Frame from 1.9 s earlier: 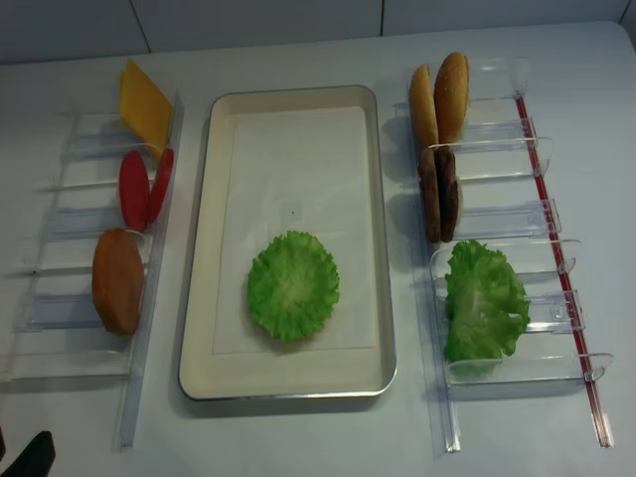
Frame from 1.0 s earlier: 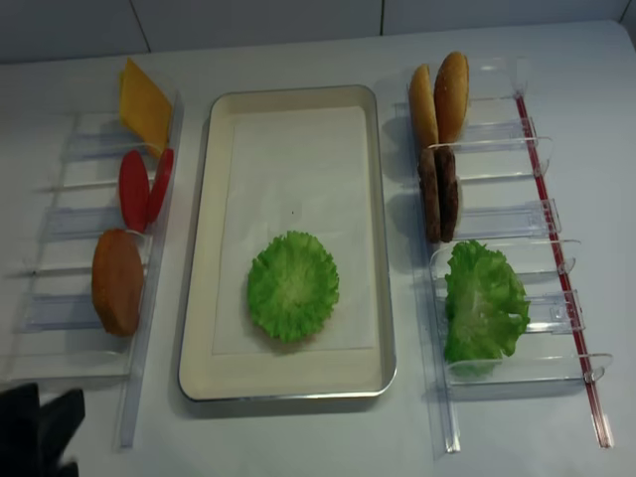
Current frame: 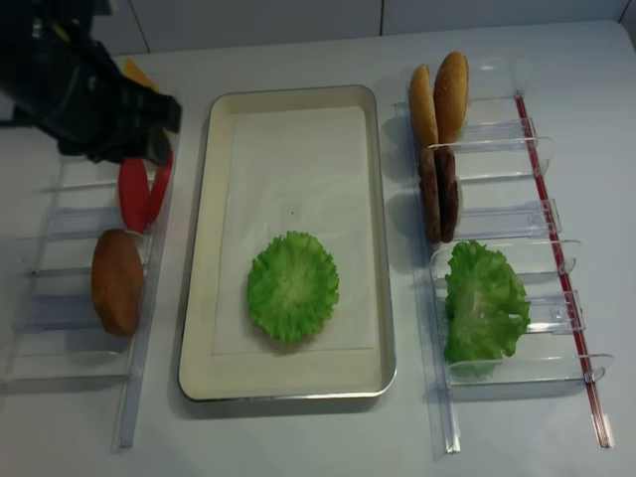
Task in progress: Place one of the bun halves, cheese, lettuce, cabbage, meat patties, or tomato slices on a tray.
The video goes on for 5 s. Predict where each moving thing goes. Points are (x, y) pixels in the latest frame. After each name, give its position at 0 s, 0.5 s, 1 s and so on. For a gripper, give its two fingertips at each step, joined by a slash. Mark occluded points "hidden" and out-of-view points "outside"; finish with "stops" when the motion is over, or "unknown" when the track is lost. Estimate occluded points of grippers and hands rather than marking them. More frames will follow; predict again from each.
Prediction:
red tomato slice: (160, 186) (160, 186) (158, 187) (153, 161) (168, 155) (233, 201) (265, 232) (298, 264) (299, 268) (299, 281) (298, 285)
black gripper: (123, 161)/(162, 163) (146, 180)/(186, 183) (140, 186)/(175, 192) (143, 162)/(161, 164) (163, 157)/(169, 154) (227, 205)/(232, 197) (258, 237)/(263, 229) (290, 268)/(293, 260) (291, 273)/(294, 265) (290, 286)/(293, 278) (289, 291)/(293, 282)

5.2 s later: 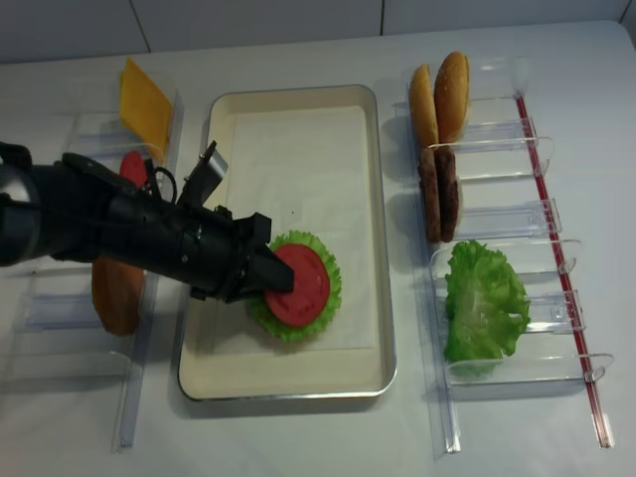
black gripper: (288, 290)/(292, 281) (274, 292)/(296, 271) (263, 283)/(287, 264) (227, 246)/(256, 235) (177, 192)/(214, 188) (83, 205)/(124, 207) (56, 293)/(99, 303) (28, 381)/(75, 399) (9, 445)/(57, 469) (17, 437)/(60, 459) (15, 430)/(57, 447)

